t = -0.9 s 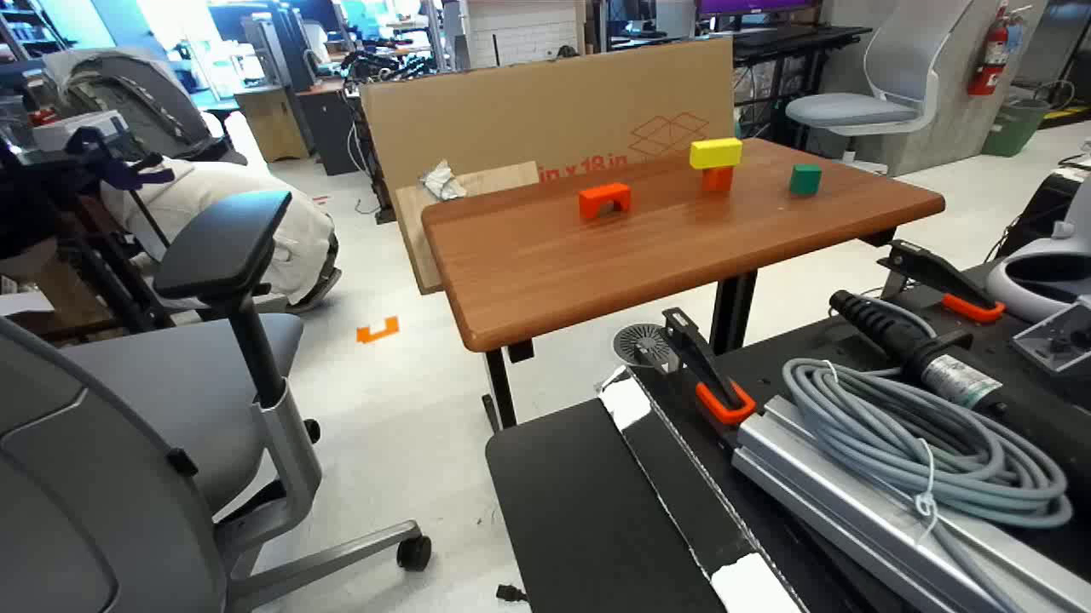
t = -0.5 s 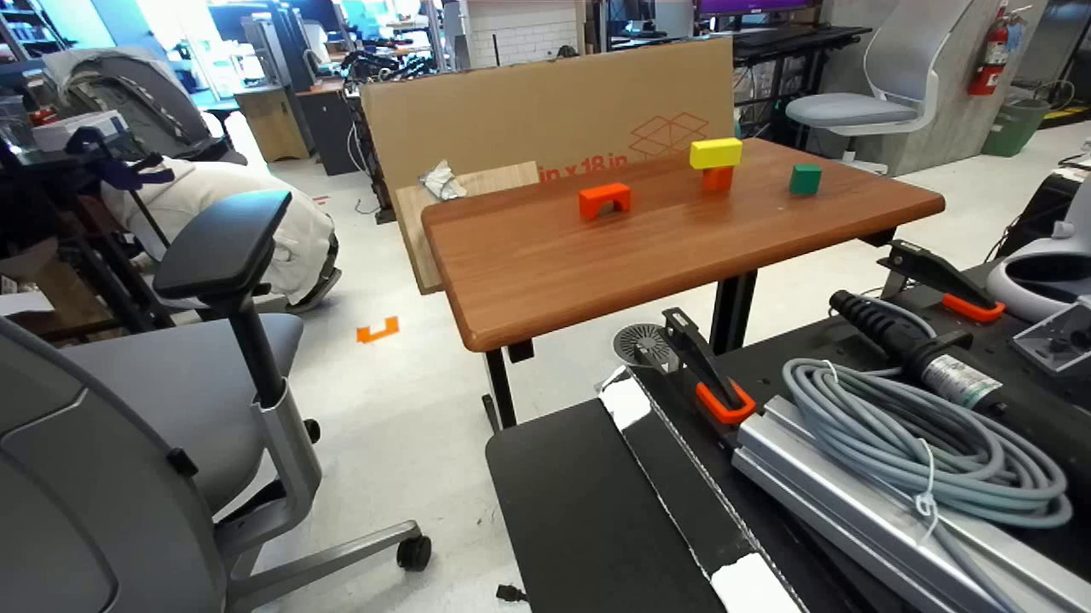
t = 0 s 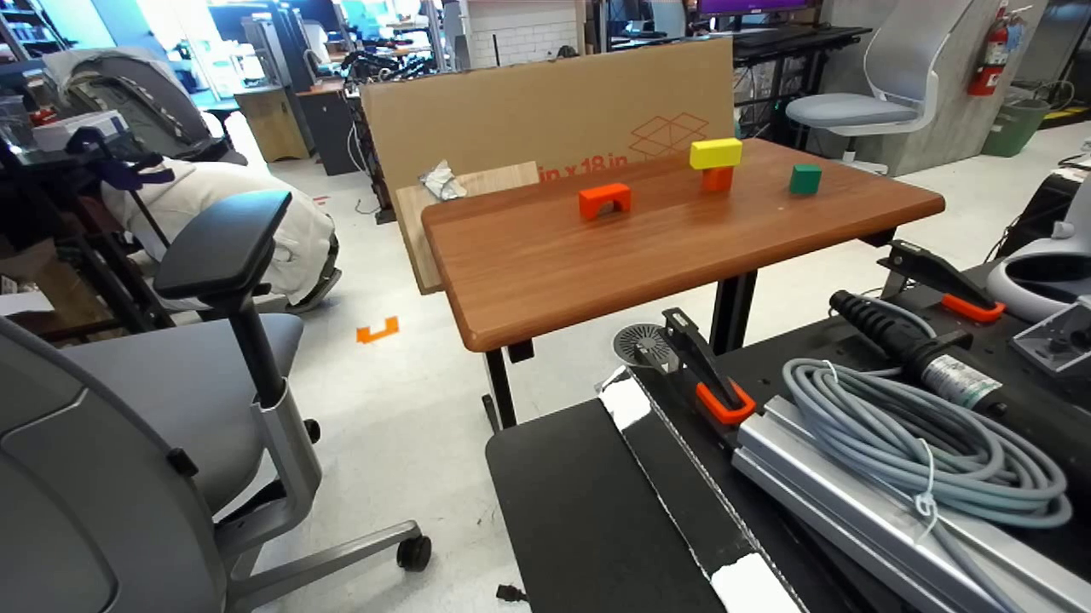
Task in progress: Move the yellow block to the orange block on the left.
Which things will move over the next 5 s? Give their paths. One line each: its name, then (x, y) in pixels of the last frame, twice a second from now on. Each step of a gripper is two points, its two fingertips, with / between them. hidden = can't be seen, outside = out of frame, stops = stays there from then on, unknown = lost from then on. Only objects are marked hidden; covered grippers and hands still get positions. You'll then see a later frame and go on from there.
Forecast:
yellow rectangular block: (716, 153) (716, 153) (716, 153) (716, 153) (716, 153) (716, 153) (714, 153) (709, 149) (678, 140) (640, 137) (617, 143)
gripper: outside outside (777, 39)/(714, 58) (759, 92)/(697, 110) (748, 132)/(686, 146) (744, 139)/(684, 153) (742, 150)/(685, 162) (735, 151)/(693, 160) (704, 139)/(663, 148) (656, 135)/(617, 144) (642, 145)/(605, 155)

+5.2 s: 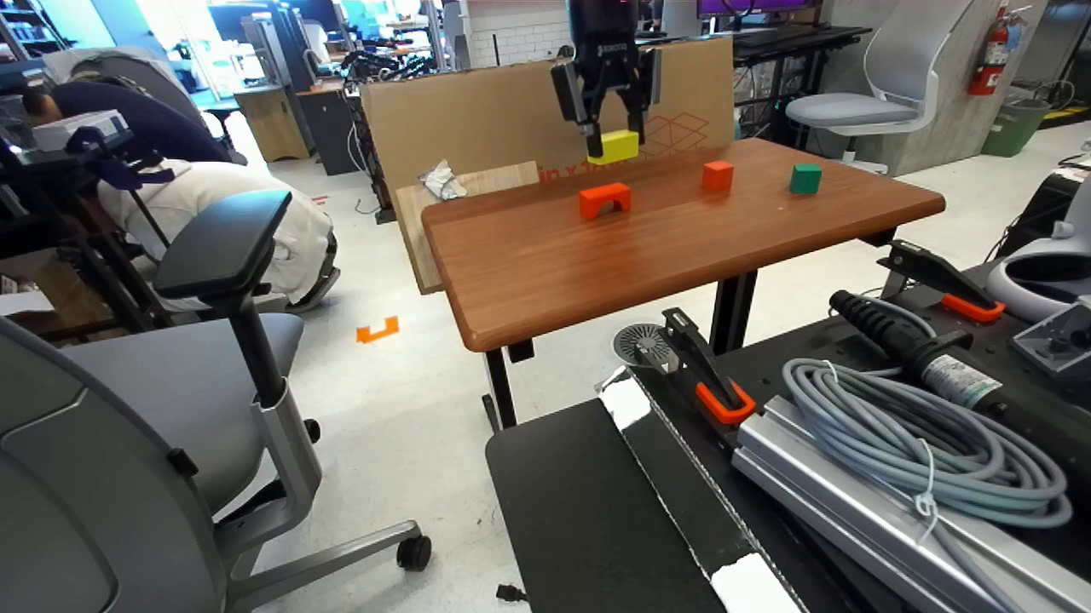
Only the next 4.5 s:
yellow rectangular block: (612, 146) (610, 154) (610, 161) (609, 167) stops
gripper: (636, 146)/(599, 157) (633, 153)/(597, 165) (637, 164)/(601, 176) (633, 166)/(596, 178) (627, 169)/(589, 181) (626, 174)/(587, 186) (622, 173)/(584, 187) (641, 152)/(587, 172) (676, 76)/(622, 93) (695, 66)/(643, 82)

